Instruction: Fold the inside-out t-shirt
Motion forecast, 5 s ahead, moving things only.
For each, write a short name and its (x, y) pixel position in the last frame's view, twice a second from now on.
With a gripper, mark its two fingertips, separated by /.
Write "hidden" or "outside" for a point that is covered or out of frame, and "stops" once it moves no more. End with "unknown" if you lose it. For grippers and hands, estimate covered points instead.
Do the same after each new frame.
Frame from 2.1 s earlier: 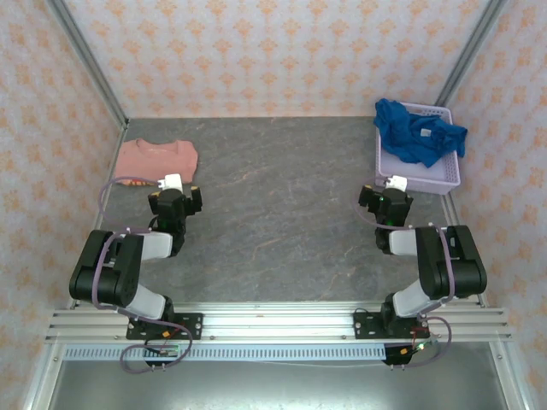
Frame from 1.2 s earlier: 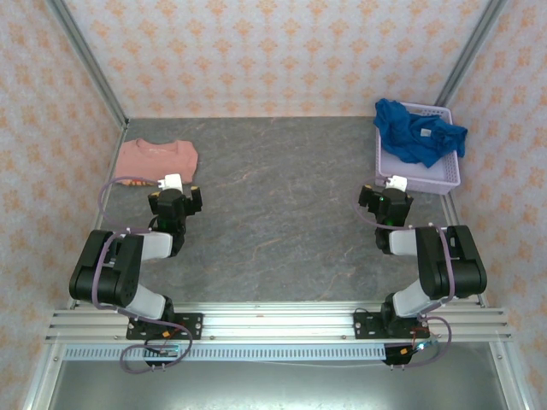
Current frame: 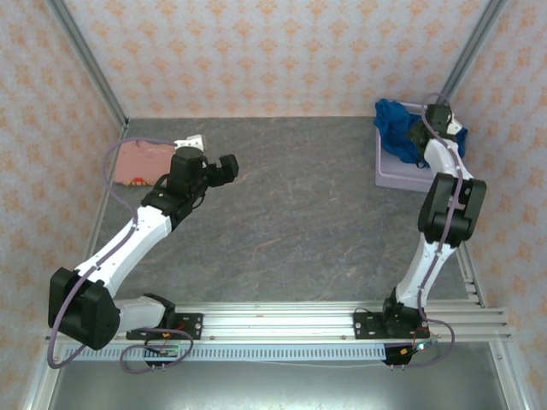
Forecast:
blue t-shirt: (416, 135) (415, 134) (415, 133) (371, 94) (326, 119) (305, 132) (296, 140) (298, 144) (292, 161) (271, 195) (261, 214)
folded pink t-shirt: (156, 162) (156, 162) (156, 162) (156, 162) (155, 162) (150, 162) (147, 163) (147, 160) stops
robot's left gripper: (200, 165)/(230, 159) (202, 173)/(233, 168) (191, 175)/(223, 170) (199, 167)/(225, 163) (180, 170)/(204, 162) (166, 170)/(190, 160) (160, 163)/(183, 153) (164, 165)/(186, 155) (161, 161)/(182, 149) (170, 145)/(196, 132) (205, 228)/(226, 222)
robot's right gripper: (417, 134)/(438, 154) (407, 125)/(417, 146) (410, 128)/(410, 129) (388, 84)/(388, 84) (333, 102)/(334, 103) (312, 114)/(313, 114) (305, 122)/(305, 122) (306, 125)/(306, 125) (297, 137)/(298, 137) (281, 187)/(303, 189) (282, 205)/(291, 207)

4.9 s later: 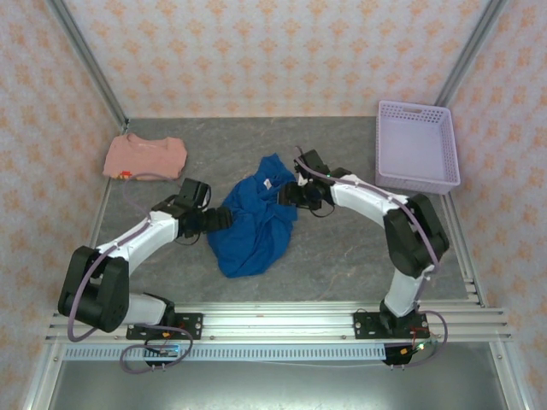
blue t-shirt: (254, 221) (289, 186) (339, 162) (301, 215) (289, 214) (289, 195) (282, 149) (288, 181) (285, 206) (285, 204) (282, 199)
robot's left gripper: (202, 226)/(227, 219) (220, 191)/(220, 191) (200, 140)/(209, 137) (191, 178)/(212, 171) (245, 220)/(266, 222) (231, 166)/(232, 166) (143, 108)/(144, 108) (194, 99)/(194, 99) (207, 150)/(234, 146) (218, 257)/(243, 257) (238, 260)/(245, 261)
robot's right gripper: (283, 200)/(299, 202) (302, 168)/(302, 168) (308, 86)/(308, 86) (274, 203)/(292, 201) (320, 207)/(340, 208) (332, 161)/(332, 161) (380, 89)/(380, 89) (355, 98)/(364, 100) (345, 201)/(363, 204) (349, 238)/(365, 243) (354, 237)/(355, 237)

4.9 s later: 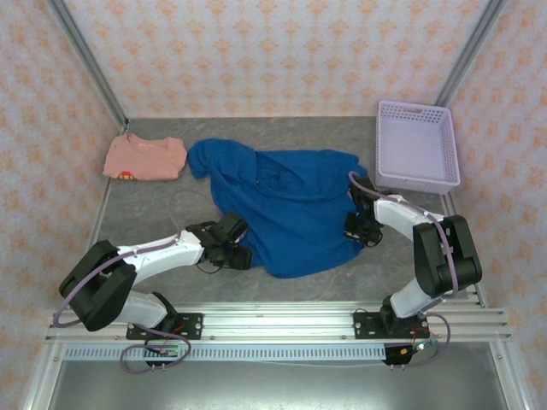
blue t-shirt: (285, 204) (272, 178) (277, 179) (273, 131) (273, 113) (280, 163) (284, 190) (284, 190) (283, 189) (279, 184) (279, 186)
robot's left gripper: (233, 260)/(247, 262) (226, 188)/(226, 188) (134, 98)/(134, 98) (163, 55)/(163, 55) (150, 61)/(150, 61) (210, 243)/(218, 240) (274, 232)/(293, 246) (330, 253)/(335, 266) (329, 249)/(329, 249) (317, 223)/(317, 223) (304, 235)/(305, 235)
robot's right gripper: (353, 237)/(357, 239) (355, 169)/(355, 169) (408, 88)/(408, 88) (376, 51)/(376, 51) (380, 30)/(380, 30) (358, 210)/(359, 211) (353, 196)/(368, 202) (380, 188)/(393, 196) (377, 193)/(391, 201) (357, 208)/(370, 215) (347, 217)/(359, 223)

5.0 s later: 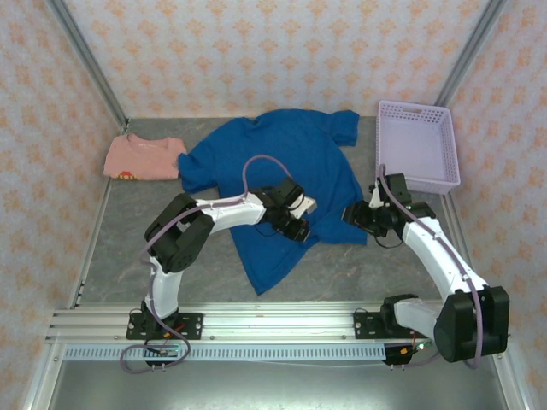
robot's left gripper: (304, 235)/(305, 236) (300, 238)/(312, 249) (298, 237)/(307, 245) (296, 233)/(304, 238) (296, 230)/(301, 233) (296, 226)/(297, 227) (302, 242)/(302, 242) (304, 245)/(304, 245) (299, 242)/(302, 244) (299, 245)/(302, 247) (297, 246)/(302, 248)
robot's right gripper: (347, 217)/(359, 223) (346, 220)/(359, 226) (346, 220)/(359, 226) (346, 220)/(359, 226) (345, 223)/(357, 228) (344, 223)/(356, 229) (328, 232)/(340, 235) (312, 244)/(322, 248) (320, 226)/(320, 226) (324, 229)/(324, 230) (324, 229)/(324, 229)

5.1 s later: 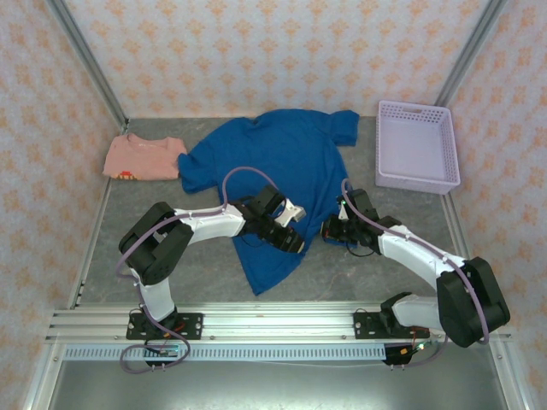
robot's left gripper: (297, 246)/(302, 248) (296, 245)/(302, 248) (297, 245)/(298, 245) (304, 246)/(304, 246) (304, 234)/(304, 234) (301, 230)/(301, 230) (297, 226)/(297, 226) (293, 227)/(295, 227) (293, 236)/(299, 236) (297, 234)/(302, 236) (292, 236)/(298, 237)
robot's right gripper: (324, 229)/(324, 229) (325, 229)/(325, 229) (326, 229)/(326, 229) (326, 228)/(332, 230) (309, 243)/(319, 244) (299, 237)/(304, 238) (311, 233)/(311, 233) (316, 233)/(321, 234) (323, 231)/(329, 232) (316, 236)/(323, 237) (312, 233)/(321, 234)

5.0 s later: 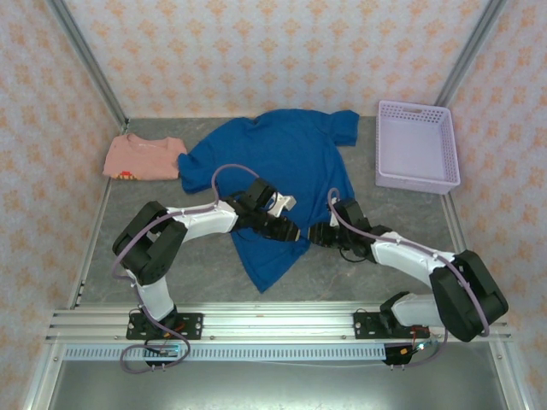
robot's left gripper: (292, 236)/(298, 237) (292, 236)/(298, 237) (288, 232)/(295, 234) (300, 224)/(310, 230) (305, 225)/(306, 226) (307, 221)/(307, 221) (306, 219)/(306, 219) (296, 197)/(296, 197) (292, 188)/(292, 188) stops
robot's right gripper: (312, 233)/(321, 234) (311, 238)/(315, 238) (313, 221)/(313, 221) (317, 216)/(317, 216) (318, 214)/(318, 214) (306, 235)/(317, 237) (307, 231)/(307, 231) (341, 243)/(341, 243) (311, 233)/(316, 232) (299, 227)/(300, 227) (290, 210)/(291, 209)

